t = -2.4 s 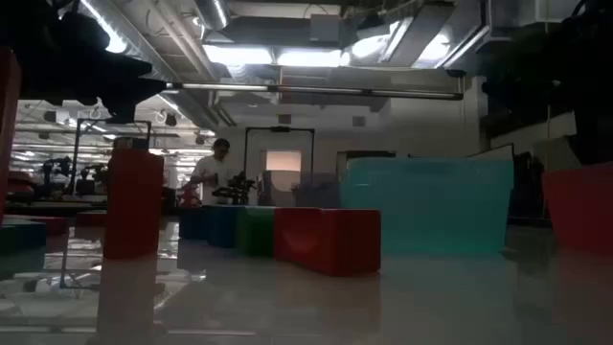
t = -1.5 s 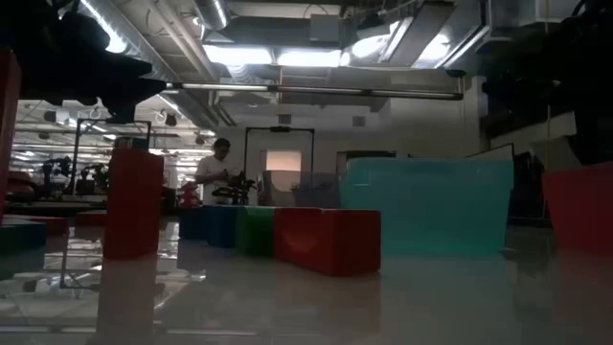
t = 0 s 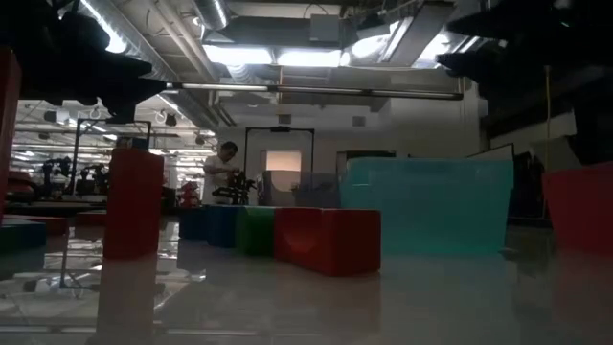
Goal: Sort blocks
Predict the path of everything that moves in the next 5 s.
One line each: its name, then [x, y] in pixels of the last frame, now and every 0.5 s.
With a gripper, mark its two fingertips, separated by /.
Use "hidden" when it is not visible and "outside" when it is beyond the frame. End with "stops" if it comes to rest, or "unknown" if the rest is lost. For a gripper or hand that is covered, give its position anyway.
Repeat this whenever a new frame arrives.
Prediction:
blue rounded block: [236, 226] [236, 226] [236, 226] [236, 226] [236, 226] [236, 226] [236, 226] [241, 204] [255, 148] [279, 126] [315, 161]
robot's right gripper: [436, 16]/[428, 48] [345, 28]/[330, 54] [299, 80]/[277, 92] [276, 146]/[255, 150] [234, 104]/[224, 123] [243, 160]/[232, 169] [258, 187]/[246, 193] [257, 218]/[248, 218] [268, 155]/[259, 157] [290, 119]/[286, 117] [320, 146]/[319, 146]

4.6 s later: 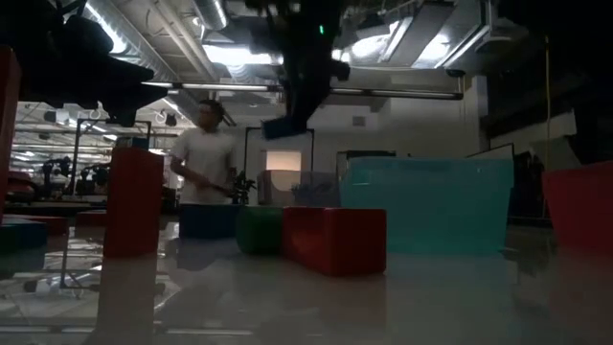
blue rounded block: [284, 127] [314, 166] [309, 196] stops
robot's left gripper: [163, 94]/[150, 79] [163, 93]/[150, 79] [162, 91]/[147, 77] [139, 92]/[111, 78] [140, 134]/[113, 127] [143, 139]/[115, 133] [147, 134]/[118, 127] [146, 118]/[114, 109] [147, 102]/[114, 92] [150, 125]/[117, 116] [150, 149]/[116, 145]
robot's right gripper: [297, 125]/[294, 122] [321, 146]/[321, 147] [324, 147]/[325, 148] [332, 143]/[333, 146] [300, 129]/[299, 133] [278, 112]/[275, 118] [274, 106]/[271, 112] [268, 104]/[265, 110] stops

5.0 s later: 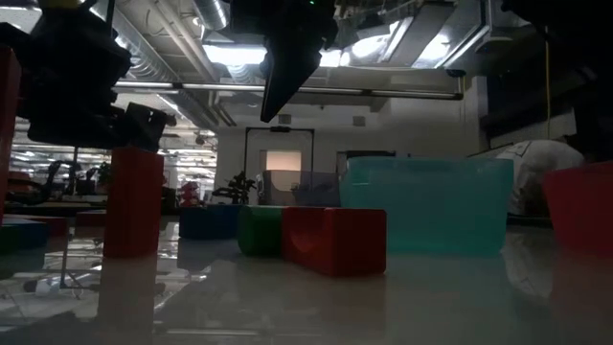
long blue block: [132, 182] [134, 180] [220, 111] [267, 127] [292, 174] [301, 195] stops
small blue block: [230, 220] [230, 220] [230, 220] [230, 220] [230, 220] [230, 220] [231, 214] [234, 204] [281, 157] [304, 172] [307, 192]
robot's left gripper: [151, 149]/[117, 145] [147, 163]/[139, 163] [228, 90]/[226, 90] [274, 112]/[274, 113] [287, 129]/[289, 130] [222, 91]/[220, 87] [178, 80]/[170, 66] [149, 108]/[136, 92] [126, 154]/[115, 140] [125, 182]/[118, 173] [129, 196]/[123, 195]
robot's right gripper: [264, 103]/[261, 109] [261, 101]/[264, 110] [276, 105]/[285, 113] [255, 90]/[274, 97] [244, 96]/[269, 104] [229, 153]/[256, 153] [217, 213]/[244, 212] [225, 195]/[241, 195] [287, 135]/[300, 132] [296, 155]/[308, 154] [293, 157]/[310, 155]

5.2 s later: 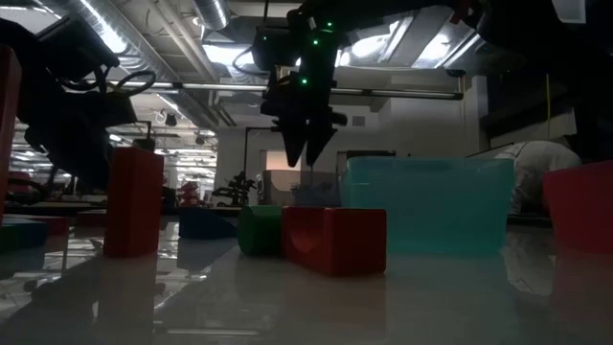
long red block: [105, 219] [105, 219] [107, 219] [143, 152] [166, 86] [159, 61] [188, 70] [289, 53] [405, 13] [477, 2] hidden
robot's left gripper: [129, 197]/[123, 195] [128, 211]/[122, 211] [128, 221]/[125, 223] [167, 172]/[159, 164] [177, 84]/[162, 66] [171, 54]/[152, 34] [179, 60]/[148, 30] [178, 74]/[141, 48] [173, 88]/[135, 65] [172, 91]/[134, 68] [154, 104]/[111, 81]
robot's right gripper: [292, 157]/[310, 157] [288, 155]/[305, 157] [262, 121]/[278, 128] [236, 85]/[244, 78] [183, 48]/[196, 43] [166, 36]/[174, 36] [188, 49]/[190, 49] [338, 32]/[339, 35] outside outside outside

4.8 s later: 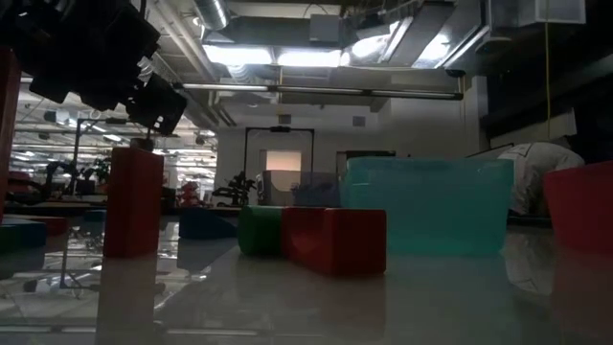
long green block: [3, 240] [3, 240] [3, 240] [3, 240] [3, 240] [3, 240] [3, 240] hidden hidden [36, 2] [65, 6]
robot's left gripper: [165, 102]/[126, 80] [105, 100]/[40, 75] [32, 77]/outside outside outside outside outside outside outside outside [95, 4]/outside

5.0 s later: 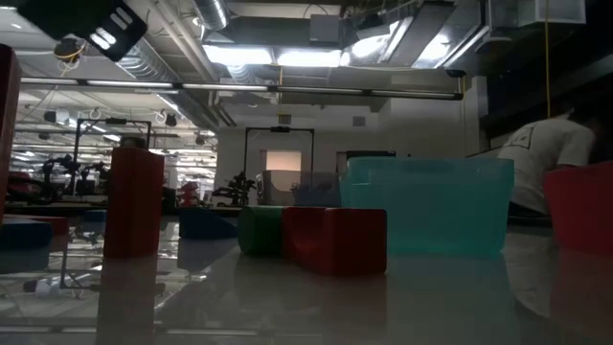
long green block: [65, 6] [125, 2] [145, 4] [157, 3] [202, 44] [307, 91] [383, 122] [410, 132] [410, 138] [398, 162] [391, 176]
robot's left gripper: [95, 4]/outside outside outside outside outside [183, 116]/[180, 108] [138, 157]/[150, 155] [96, 189]/[115, 190] [96, 203]/[116, 202] [85, 213]/[106, 214] [95, 218]/[102, 219]
robot's right gripper: outside outside outside outside [192, 5]/[195, 5] [295, 52]/[295, 53] [367, 91]/[366, 93] [389, 100]/[387, 102] [389, 99]/[386, 102] [390, 98]/[385, 103] [398, 95]/[392, 103]

